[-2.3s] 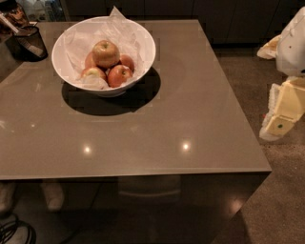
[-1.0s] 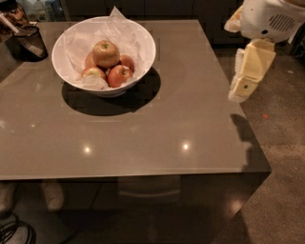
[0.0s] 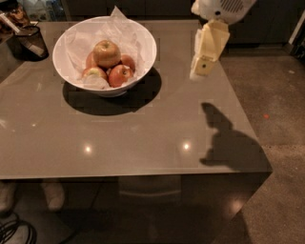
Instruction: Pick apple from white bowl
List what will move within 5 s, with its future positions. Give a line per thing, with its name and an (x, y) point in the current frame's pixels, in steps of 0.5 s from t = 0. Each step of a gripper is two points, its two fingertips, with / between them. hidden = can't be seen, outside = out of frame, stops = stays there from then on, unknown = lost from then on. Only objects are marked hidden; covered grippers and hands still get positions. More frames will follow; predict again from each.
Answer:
robot gripper with yellow fingers: (196, 78)/(194, 10) (185, 74)/(180, 6) (172, 66)/(169, 0) (156, 57)/(154, 0) (147, 51)/(144, 0) (131, 46)/(131, 0) (120, 41)/(120, 0) (116, 43)/(112, 4) (113, 47)/(109, 10) (112, 49)/(107, 13) (111, 52)/(106, 17)

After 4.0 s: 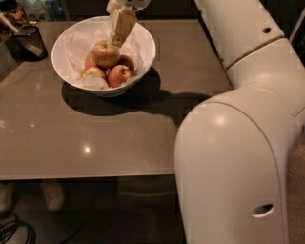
robot gripper with yellow fingers: (113, 47)/(109, 10) (112, 49)/(107, 13) (111, 52)/(106, 17) (110, 55)/(104, 20) (109, 57)/(104, 24) (108, 59)/(104, 27) (107, 61)/(103, 30) (106, 64)/(102, 33) (107, 66)/(103, 36) (107, 66)/(104, 40) (106, 63)/(104, 43)

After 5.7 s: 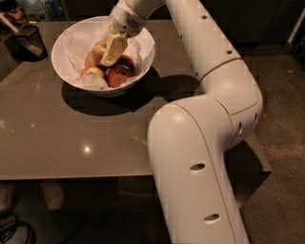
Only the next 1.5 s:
red-yellow apple: (106, 53) (100, 43) (94, 32) (89, 27)
robot gripper with yellow fingers: (106, 63)/(104, 43) (100, 53)/(99, 32) (94, 43)/(93, 20) (90, 38)/(88, 14)

